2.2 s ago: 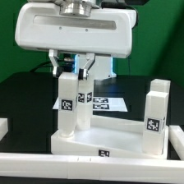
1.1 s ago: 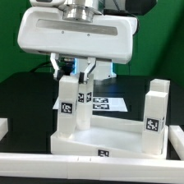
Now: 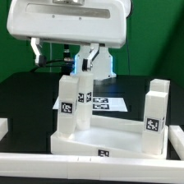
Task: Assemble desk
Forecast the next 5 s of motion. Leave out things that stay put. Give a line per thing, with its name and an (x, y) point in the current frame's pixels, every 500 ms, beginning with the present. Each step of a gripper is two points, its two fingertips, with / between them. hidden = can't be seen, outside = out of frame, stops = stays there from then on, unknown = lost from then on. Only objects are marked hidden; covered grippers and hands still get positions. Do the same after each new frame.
white desk leg: (68, 108) (68, 108) (67, 108) (67, 108) (66, 108) (66, 108) (67, 108) (70, 108) (72, 109) (75, 110) (75, 110)
white desk top with legs: (111, 139) (111, 139) (111, 139) (111, 139) (111, 139) (112, 139) (113, 139) (116, 139) (118, 139) stops
gripper: (45, 66)/(82, 70) (51, 75)/(87, 78) (51, 82)/(87, 84) (52, 86)/(83, 88) (59, 86)/(75, 87) (60, 86)/(74, 88) (63, 86)/(72, 89) (68, 86)/(70, 91) (75, 88)/(70, 92) (77, 87)/(70, 94) (73, 86)/(79, 95)

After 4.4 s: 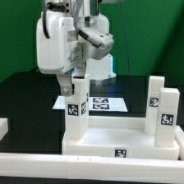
white desk leg: (75, 110) (75, 110) (75, 110) (75, 110) (75, 110) (75, 110) (75, 110) (75, 110) (77, 111) (80, 112) (82, 112)
gripper: (76, 88)/(70, 93) (73, 86)/(77, 95) (68, 86)/(84, 94) (62, 88)/(91, 93) (57, 89)/(93, 92) (65, 90)/(83, 91) (66, 90)/(81, 92) (67, 90)/(77, 93) (73, 90)/(76, 94) (77, 91)/(76, 94) (78, 89)/(75, 96)

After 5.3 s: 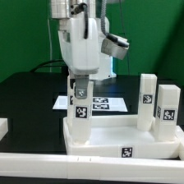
gripper: (75, 89)/(82, 97) (73, 90)/(98, 97) (69, 92)/(104, 97) (68, 93)/(99, 95) (75, 93)/(91, 95) (76, 93)/(89, 95) (78, 93)/(86, 96) (82, 93)/(83, 97) (86, 94)/(81, 98) (84, 91)/(85, 100) (80, 92)/(96, 100)

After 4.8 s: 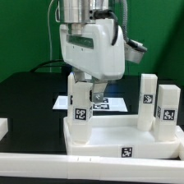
white desk top with legs: (119, 137) (119, 137) (119, 137) (119, 137) (119, 137) (119, 137) (120, 138) (122, 139) (123, 139) stops
gripper: (81, 91)/(94, 100) (76, 92)/(98, 100) (72, 93)/(104, 99) (71, 94)/(102, 97) (77, 95)/(94, 97) (76, 95)/(90, 97) (77, 95)/(85, 98) (82, 95)/(84, 99) (84, 94)/(85, 99) (79, 92)/(93, 100) (72, 92)/(99, 100)

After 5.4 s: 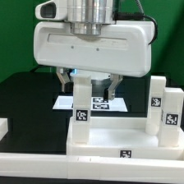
white desk leg: (82, 114) (82, 114) (82, 114) (81, 114) (81, 113) (81, 114) (80, 114) (78, 114) stops
gripper: (70, 93)/(105, 98) (65, 94)/(102, 96) (71, 95)/(93, 96) (73, 94)/(90, 95) (73, 93)/(87, 96) (76, 93)/(84, 97) (78, 94)/(79, 98) (79, 92)/(78, 100) (72, 92)/(87, 101) (66, 93)/(93, 100) (62, 95)/(97, 99)

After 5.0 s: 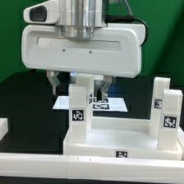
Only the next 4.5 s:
gripper: (62, 95)/(97, 99) (67, 95)/(91, 97) (70, 96)/(87, 97) (70, 95)/(84, 98) (76, 95)/(83, 99) (77, 94)/(78, 99) (72, 93)/(82, 102) (65, 94)/(92, 101) (61, 95)/(97, 99) (59, 96)/(95, 97)

